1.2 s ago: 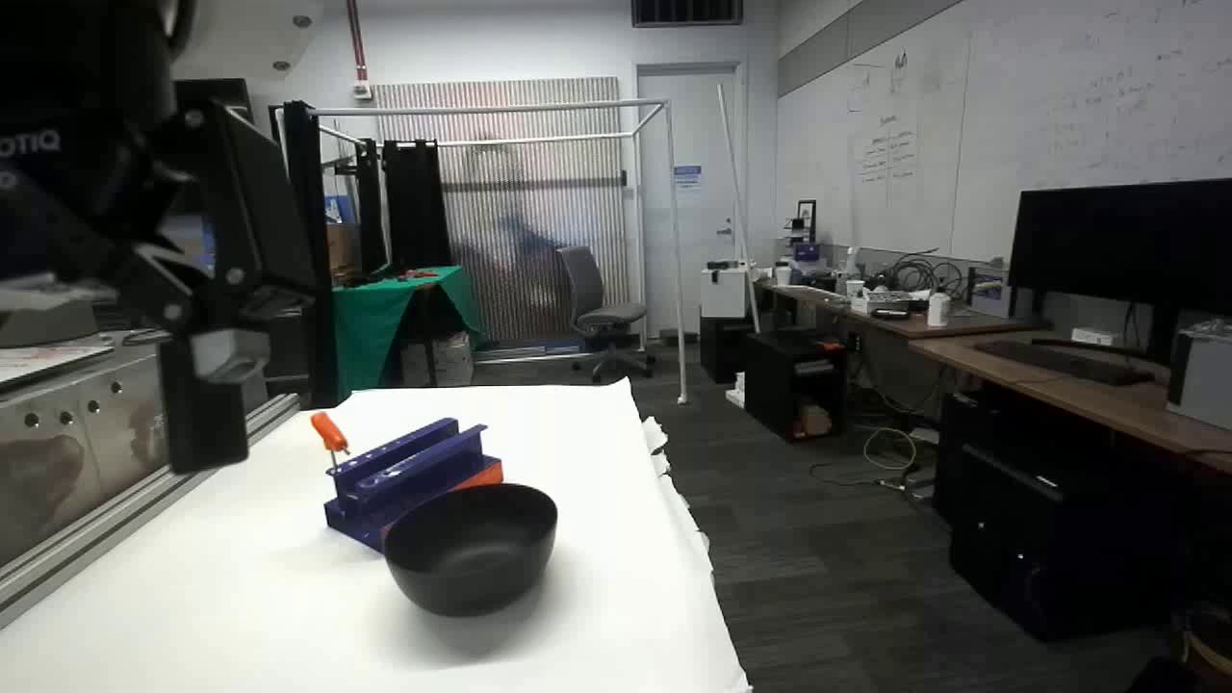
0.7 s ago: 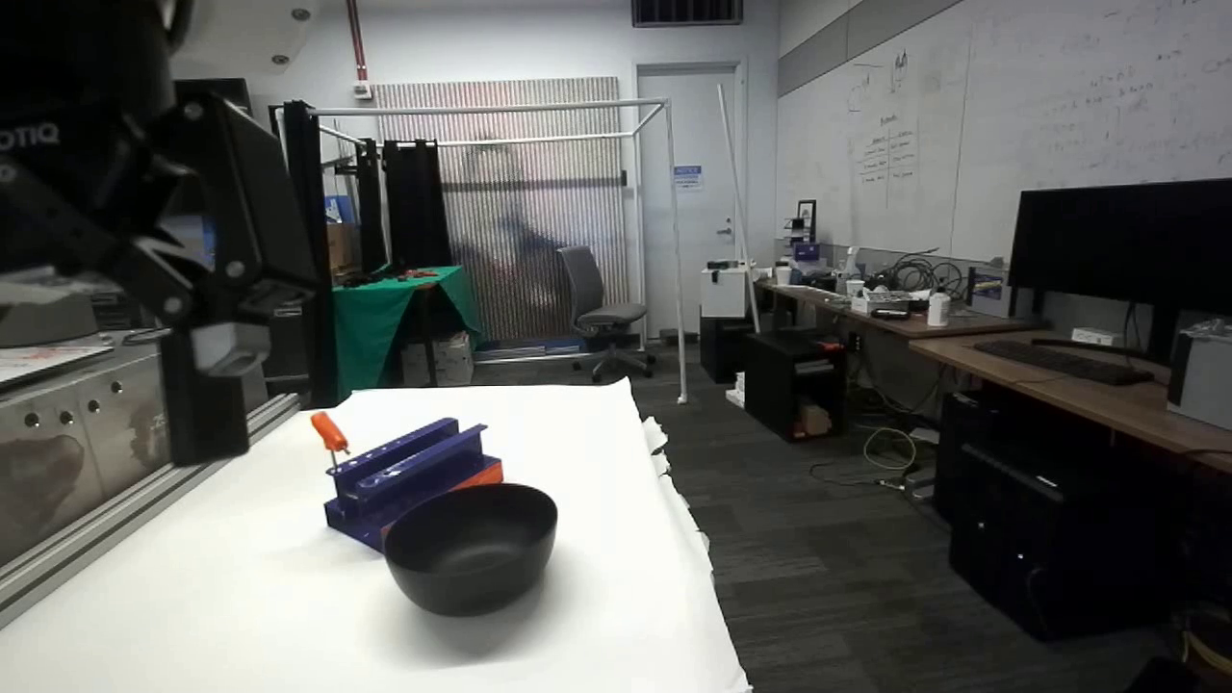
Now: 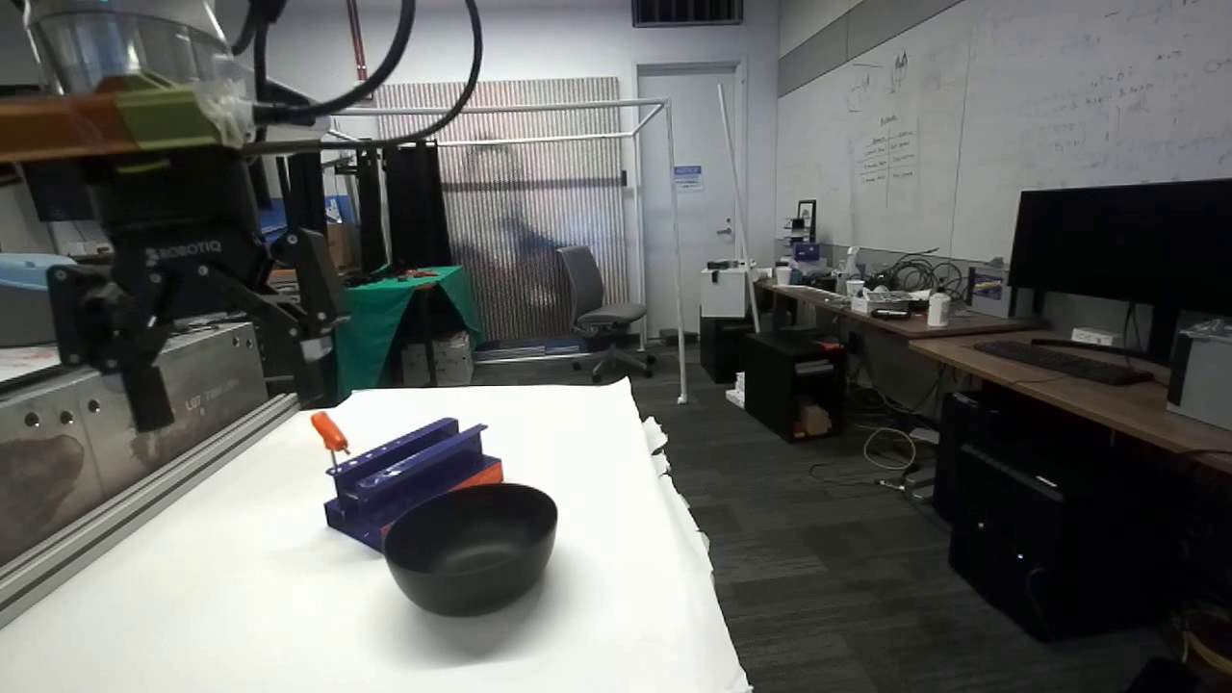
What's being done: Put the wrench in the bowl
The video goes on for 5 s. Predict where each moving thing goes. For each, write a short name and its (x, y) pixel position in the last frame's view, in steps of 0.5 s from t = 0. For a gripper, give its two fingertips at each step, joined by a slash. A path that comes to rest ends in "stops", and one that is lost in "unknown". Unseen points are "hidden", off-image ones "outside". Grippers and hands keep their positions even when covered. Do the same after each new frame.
orange T-handle wrench: (337, 464) (337, 464) (337, 464) (337, 464) (336, 464) (330, 459) (319, 435) (314, 393) (354, 376) (412, 420) (432, 473)
gripper: (310, 398)/(167, 425) (317, 395)/(208, 415) (333, 425)/(237, 443) (350, 441)/(263, 456) (354, 449)/(282, 461) (331, 456)/(306, 460) (317, 442)/(307, 444) (312, 388)/(302, 389) (352, 353)/(342, 355) (423, 405)/(413, 407) (441, 466)/(431, 468)

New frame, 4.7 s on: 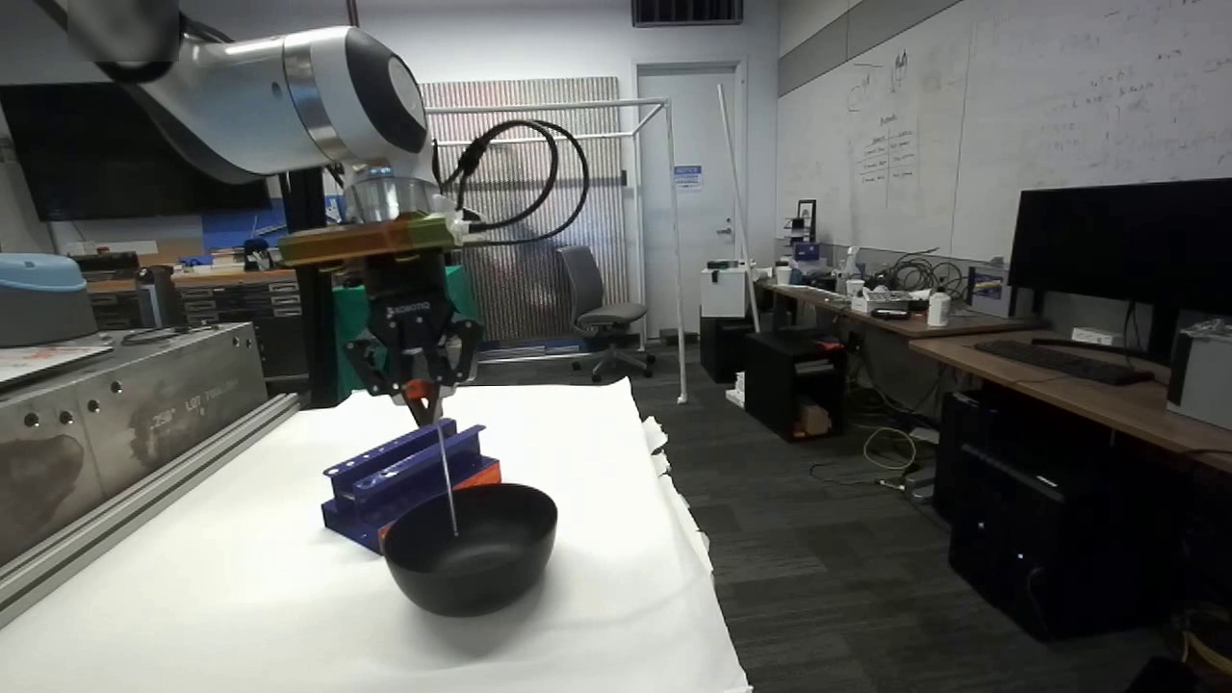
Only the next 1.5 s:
orange T-handle wrench: (431, 441) (433, 490) (434, 513) (437, 524)
gripper: (436, 427)/(426, 429) (438, 483)/(427, 485) (428, 527)/(418, 529) (428, 540)/(393, 543)

